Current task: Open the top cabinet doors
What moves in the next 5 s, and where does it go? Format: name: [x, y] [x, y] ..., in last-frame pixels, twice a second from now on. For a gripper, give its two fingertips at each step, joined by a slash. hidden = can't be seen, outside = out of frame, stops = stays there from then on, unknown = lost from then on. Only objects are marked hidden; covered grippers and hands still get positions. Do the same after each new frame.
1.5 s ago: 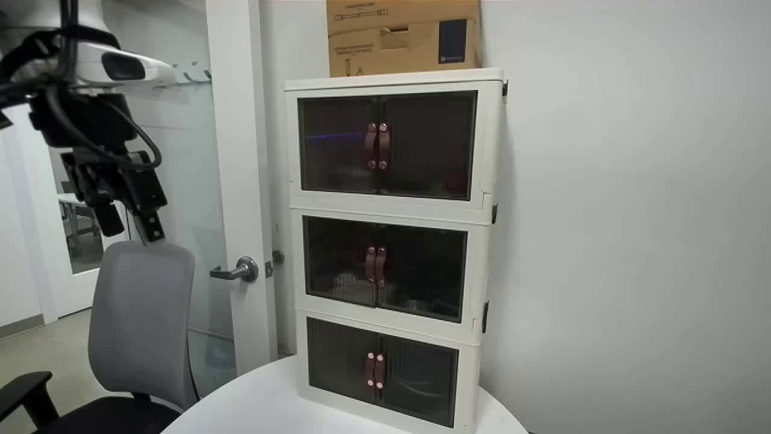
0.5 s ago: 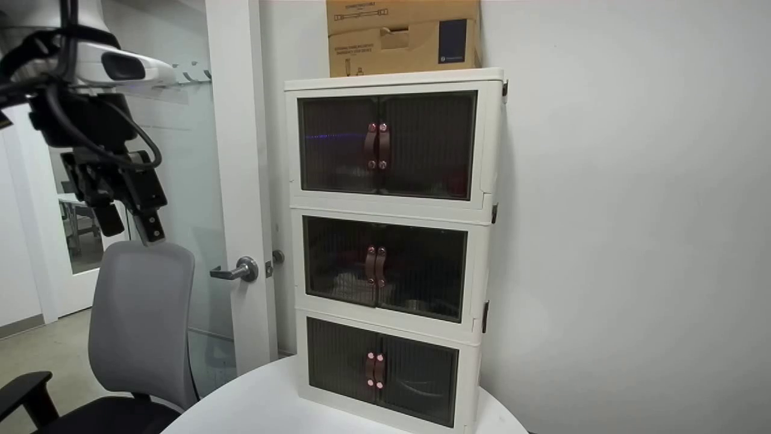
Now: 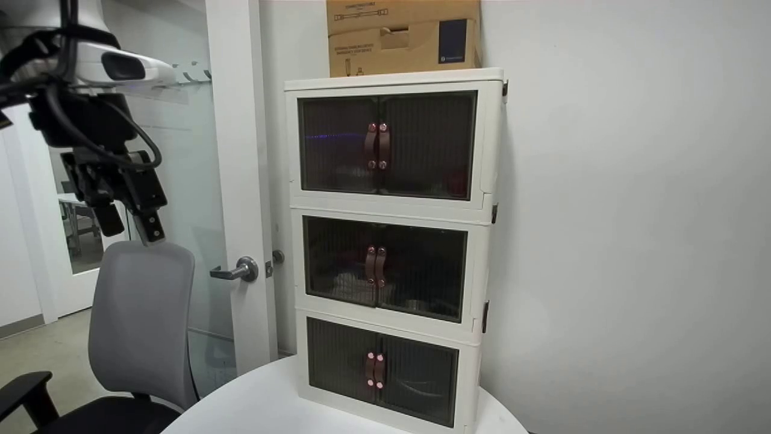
gripper: [160, 243]/[121, 235] [205, 212]/[163, 213] [290, 161]/[249, 168] [346, 145]/[307, 143] [352, 155]/[315, 150] [361, 150]/[325, 146] [348, 148]/[313, 145] [365, 145]/[329, 144] [381, 135]/[344, 136] [376, 138]/[339, 141] [376, 147]/[340, 149]

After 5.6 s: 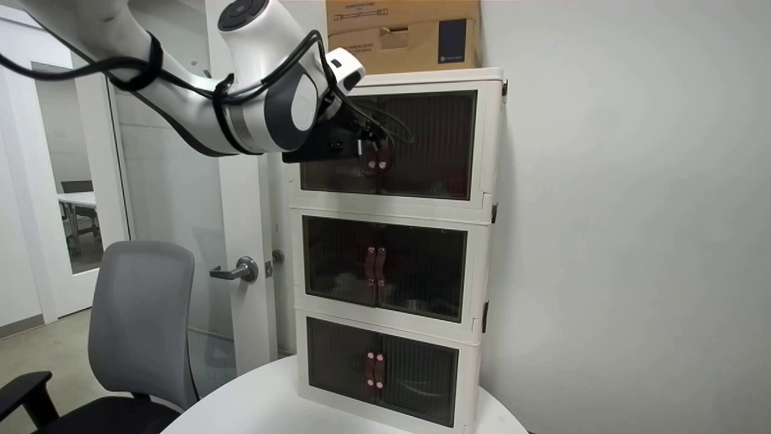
dark ribbed cabinet door: [339, 145] [339, 145] [339, 145] [339, 145] [339, 145] [339, 145] [339, 145] [334, 144] [324, 143] [311, 143] [295, 142]
gripper: [377, 148]/[341, 152] [379, 151]/[342, 155] [378, 144]/[343, 151] [372, 144]/[338, 151] [371, 152]/[337, 157] [377, 154]/[354, 157] [375, 153]/[367, 154] [361, 156]/[361, 156] [343, 155]/[342, 155] [317, 153]/[315, 152] [286, 151]/[278, 151]

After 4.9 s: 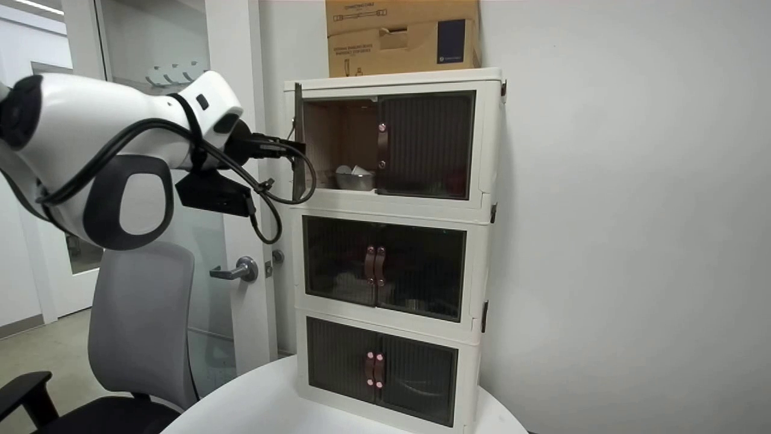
dark ribbed cabinet door: [299, 142] [286, 142] [274, 142] [264, 142] stops
gripper: [294, 151]/[290, 151] [259, 151]/[234, 151] [231, 150]/[193, 150] [225, 151]/[192, 151] [159, 167]/[137, 166] [123, 177]/[87, 175] [169, 249]/[124, 238] [166, 357]/[117, 342] [269, 347]/[217, 351] [359, 257]/[311, 268] [389, 124]/[341, 139]

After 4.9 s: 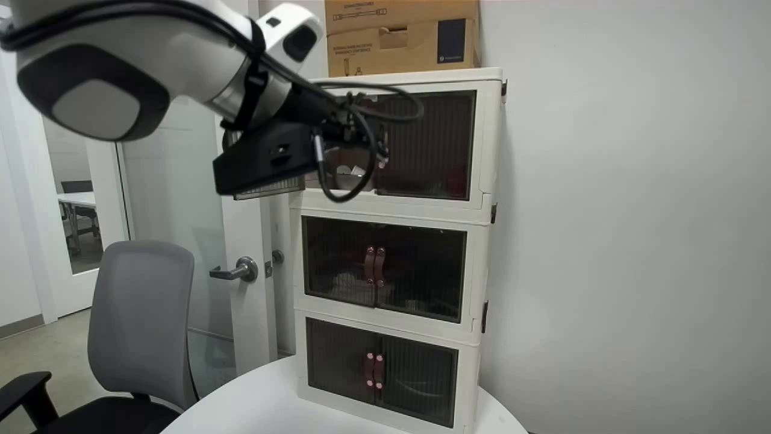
gripper: [386, 155]/[338, 169] [395, 78]/[349, 91] [406, 118]/[366, 125] [395, 133]/[358, 138] [388, 143]/[351, 146] [385, 148]/[364, 150] [382, 148]/[375, 149] [377, 147]/[372, 148] [377, 146]/[372, 147] [392, 145]/[387, 146] [417, 133]/[393, 137]

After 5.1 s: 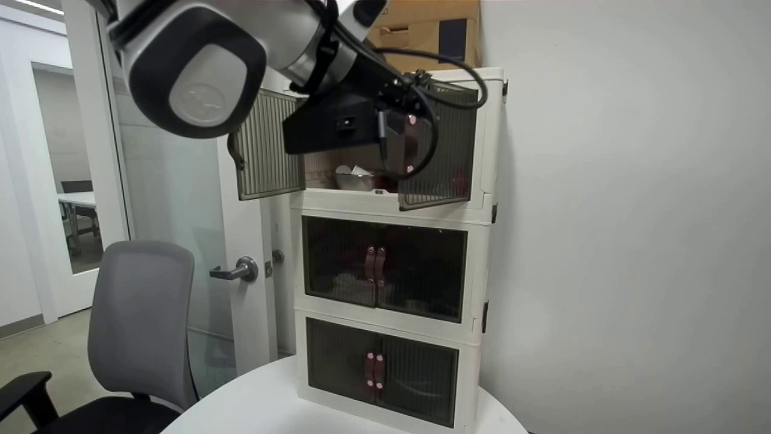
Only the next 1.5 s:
dark ribbed cabinet door: [438, 143] [457, 143] [466, 143] [468, 143]
gripper: [434, 124]/[402, 129] [513, 65]/[452, 82] [539, 64]/[473, 79] [450, 150]/[398, 135]

